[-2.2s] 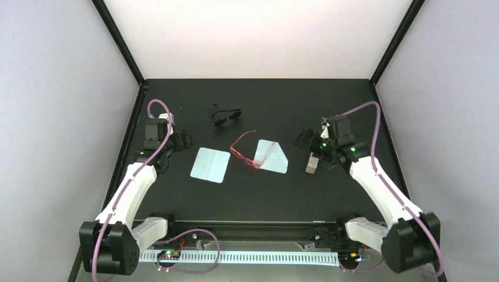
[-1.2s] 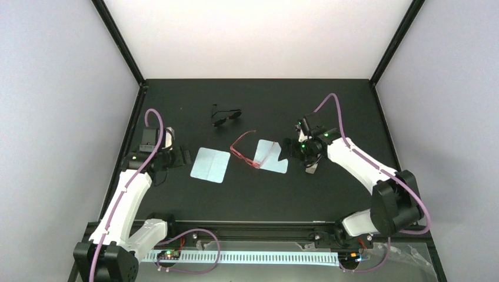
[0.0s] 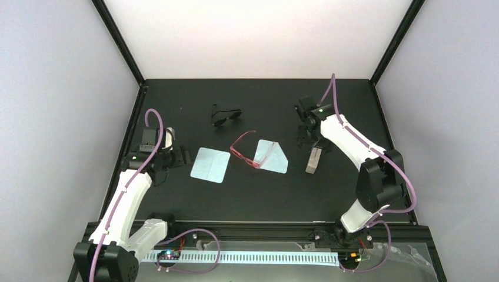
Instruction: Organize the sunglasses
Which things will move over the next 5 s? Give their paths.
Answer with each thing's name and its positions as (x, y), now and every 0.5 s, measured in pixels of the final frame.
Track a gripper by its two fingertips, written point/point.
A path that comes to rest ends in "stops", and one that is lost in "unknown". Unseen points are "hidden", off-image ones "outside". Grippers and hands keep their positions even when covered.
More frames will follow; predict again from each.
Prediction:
beige glasses case with green lining: (314, 158) (314, 158) (314, 158) (310, 150) (296, 136) (277, 133) (255, 134) (240, 140) (229, 148) stops
left gripper: (189, 156)/(191, 163) (189, 156)/(191, 163) (189, 156)/(191, 163) (191, 157)/(193, 163) (195, 159)/(198, 163) (197, 150)/(200, 157) (209, 138)/(212, 144) (218, 134)/(219, 137) stops
right gripper: (299, 147)/(319, 152) (307, 148)/(328, 154) (309, 149)/(325, 154) (306, 146)/(315, 149) (293, 139)/(297, 141) (276, 137)/(280, 139) (259, 139)/(262, 141) (244, 145)/(247, 146) (233, 152)/(236, 153) (231, 150)/(236, 152) (228, 150)/(238, 151)

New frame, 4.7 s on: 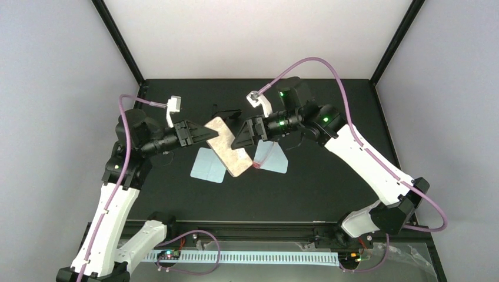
beige glasses case with green lining: (228, 146) (228, 146) (229, 146) (229, 146) (230, 148) (234, 146) (236, 136) (227, 126) stops
right gripper: (231, 146)/(237, 149) (226, 153)/(239, 153) (223, 155)/(239, 153) (223, 155)/(238, 152) (222, 156)/(237, 152) (226, 153)/(237, 150) (228, 141)/(235, 141) (221, 131)/(226, 132) stops

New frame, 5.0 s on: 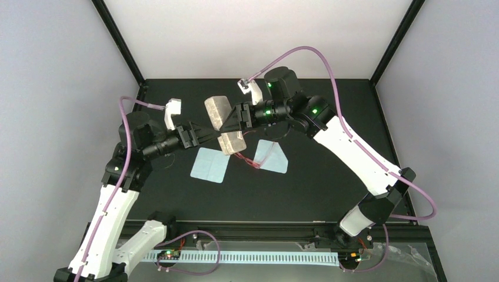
beige glasses case with green lining: (225, 125) (228, 125) (229, 124) (221, 123) (221, 122) (229, 121) (225, 124) (223, 126) (221, 131) (220, 137) (222, 143)
left gripper: (221, 134)/(221, 136) (222, 134)/(221, 136) (221, 134)/(220, 136) (215, 139)/(215, 142) (215, 139)/(214, 143) (205, 138)/(205, 144) (213, 130)/(211, 137) (216, 128)/(214, 132) (214, 132)/(213, 135) (213, 138)/(211, 141) (214, 144)/(212, 146)
right gripper: (219, 130)/(224, 132) (221, 130)/(225, 132) (224, 128)/(228, 129) (218, 128)/(223, 129) (219, 127)/(224, 129) (224, 125)/(229, 127) (221, 129)/(226, 130) (219, 131)/(223, 132) (218, 132)/(224, 132) (221, 134)/(229, 134) (225, 137)/(234, 136)

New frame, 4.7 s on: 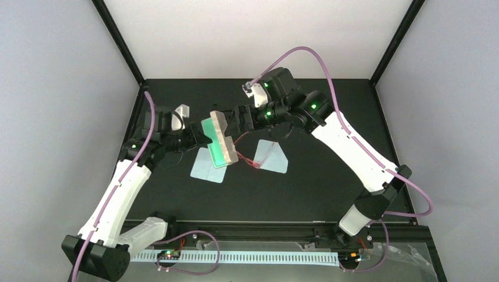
beige glasses case with green lining: (220, 139) (223, 145) (226, 149) (230, 151) (231, 150) (237, 149) (254, 145) (272, 137) (285, 136) (295, 139) (296, 141)
left gripper: (213, 141)/(211, 143) (215, 147)/(213, 149) (217, 151)/(215, 152) (218, 152)/(217, 154) (218, 150)/(216, 153) (218, 147)/(214, 153) (211, 147)/(207, 155) (203, 158)/(199, 168) (198, 162)/(195, 173) stops
right gripper: (225, 135)/(232, 135) (225, 139)/(236, 137) (228, 143)/(240, 140) (231, 146)/(244, 143) (230, 147)/(246, 147) (237, 147)/(247, 145) (254, 144)/(262, 142) (272, 140)/(279, 137) (284, 139)/(291, 136) (293, 138)/(301, 136) (294, 141)/(304, 138)

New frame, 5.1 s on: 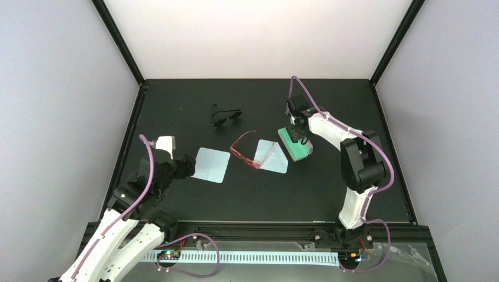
light blue cleaning cloth: (271, 157) (271, 157) (271, 157) (271, 157) (271, 157) (271, 157) (272, 159) (276, 167) (280, 179) (281, 186) (281, 186)
left gripper: (196, 160)/(194, 174) (196, 160)/(194, 174) (196, 160)/(195, 173) (196, 160)/(195, 173) (196, 160)/(195, 173) (191, 159)/(192, 172) (189, 159)/(191, 171) (194, 159)/(192, 172) (205, 158)/(205, 169) (222, 165)/(229, 176) (250, 181)/(253, 194)
right gripper: (294, 143)/(306, 138) (296, 136)/(310, 138) (291, 161)/(301, 165) (282, 170)/(295, 171) (277, 169)/(290, 170) (278, 167)/(286, 169) (281, 168)/(285, 171) (287, 176)/(290, 180) (292, 189)/(295, 193) (292, 198)/(295, 202) (292, 199)/(295, 203)

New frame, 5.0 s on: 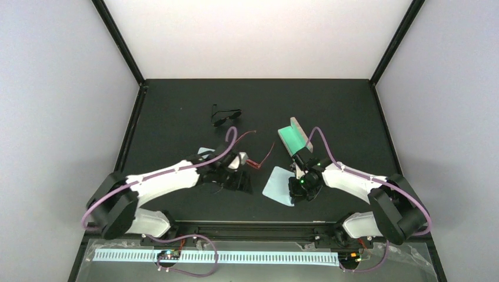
light blue cleaning cloth: (281, 186) (281, 186) (281, 186) (281, 186) (279, 187) (271, 190) (266, 192) stops
left gripper: (250, 181)/(253, 194) (264, 179)/(263, 194) (273, 180)/(270, 195) (272, 185)/(269, 195) (268, 191)/(265, 197) (258, 195)/(255, 201) (251, 198)/(249, 203) (251, 198)/(249, 203) (251, 198)/(248, 203) (254, 198)/(252, 203) (258, 199)/(256, 204)
right gripper: (292, 199)/(295, 203) (292, 199)/(295, 203) (292, 199)/(295, 203) (292, 199)/(295, 203) (291, 199)/(294, 203) (282, 203)/(286, 203) (276, 205)/(282, 204) stops

